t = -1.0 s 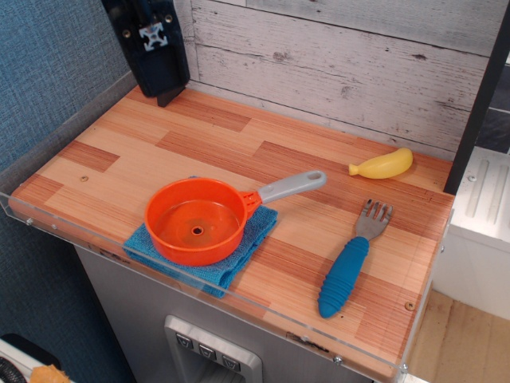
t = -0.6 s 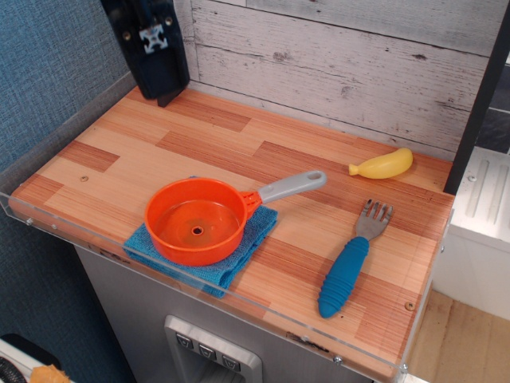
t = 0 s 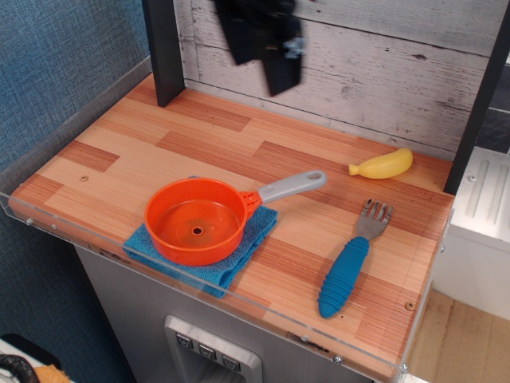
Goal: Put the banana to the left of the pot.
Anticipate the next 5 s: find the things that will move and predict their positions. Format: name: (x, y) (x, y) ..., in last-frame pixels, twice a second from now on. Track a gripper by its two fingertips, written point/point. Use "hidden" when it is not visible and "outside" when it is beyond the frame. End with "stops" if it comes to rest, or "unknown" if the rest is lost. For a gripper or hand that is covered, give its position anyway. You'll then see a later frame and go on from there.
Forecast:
yellow toy banana: (383, 165) (383, 165) (383, 165) (383, 165) (384, 167) (380, 159) (354, 135) (276, 122) (205, 148) (172, 159) (167, 159)
black robot gripper: (246, 61)/(284, 90) (336, 91)/(375, 123) (358, 123)/(395, 156) (371, 143)/(407, 176) (380, 156)/(401, 174) (376, 150)/(394, 166) (353, 125)/(372, 141) (276, 111)/(295, 126) (201, 139)/(221, 150) (164, 151)/(188, 161) (152, 148)/(188, 157)

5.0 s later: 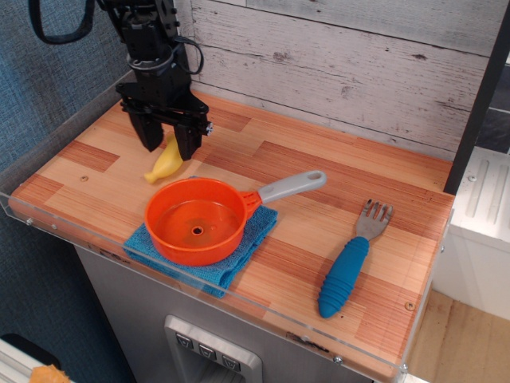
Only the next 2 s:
black robot gripper: (152, 148)/(188, 157) (139, 115)/(184, 128) (171, 67)/(221, 81) (279, 70)/(324, 96) (351, 110)/(396, 148)

